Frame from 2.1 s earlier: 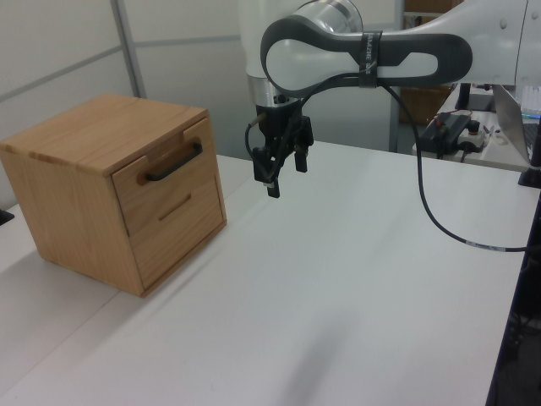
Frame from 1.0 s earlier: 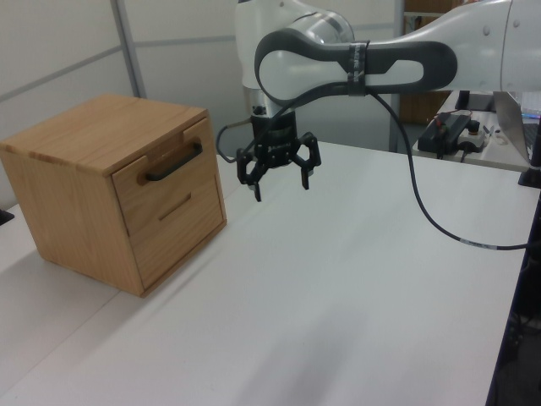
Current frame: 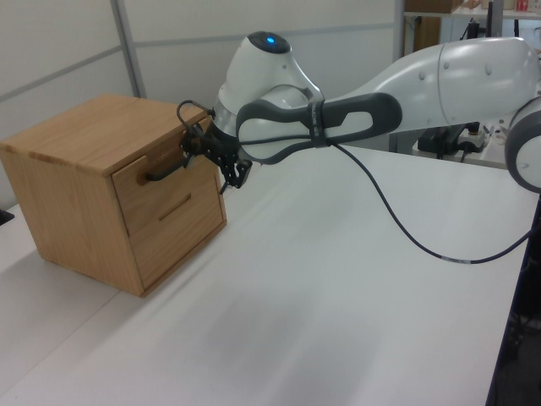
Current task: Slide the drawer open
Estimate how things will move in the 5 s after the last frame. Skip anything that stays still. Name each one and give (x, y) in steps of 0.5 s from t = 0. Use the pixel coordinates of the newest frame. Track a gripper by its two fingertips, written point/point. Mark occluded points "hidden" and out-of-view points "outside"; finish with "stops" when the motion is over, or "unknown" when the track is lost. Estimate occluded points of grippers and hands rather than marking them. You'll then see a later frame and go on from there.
wooden drawer with black handle: (130, 164) (130, 164) (130, 164) (130, 164) (134, 165) (147, 169) (160, 172) (167, 174) stops
gripper: (222, 191)/(189, 167) (198, 177)/(174, 147) (186, 174)/(171, 152) (179, 168)/(175, 162) (183, 168)/(179, 163) (198, 172)/(194, 166) (219, 177)/(214, 172) (231, 167)/(225, 162) (235, 172)/(224, 163) (237, 183)/(216, 164) (227, 176)/(222, 172)

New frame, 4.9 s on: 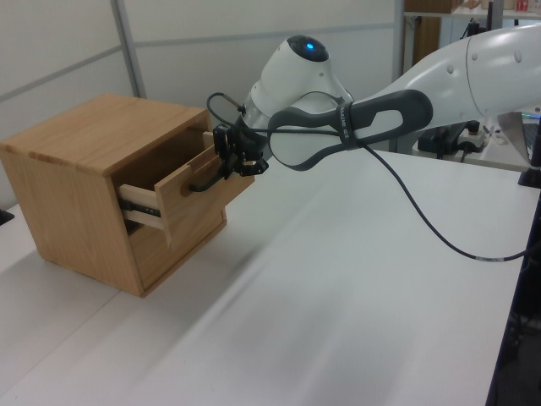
wooden drawer with black handle: (168, 174) (179, 178) (199, 183) (213, 187) stops
gripper: (227, 176)/(222, 172) (241, 181)/(236, 177) (261, 196)/(256, 193) (283, 192)/(277, 189) (285, 184)/(279, 182) (309, 170)/(281, 162) (334, 169)/(289, 177) (328, 172)/(298, 193) (330, 174)/(307, 197) (329, 180)/(306, 203) (328, 181)/(305, 204)

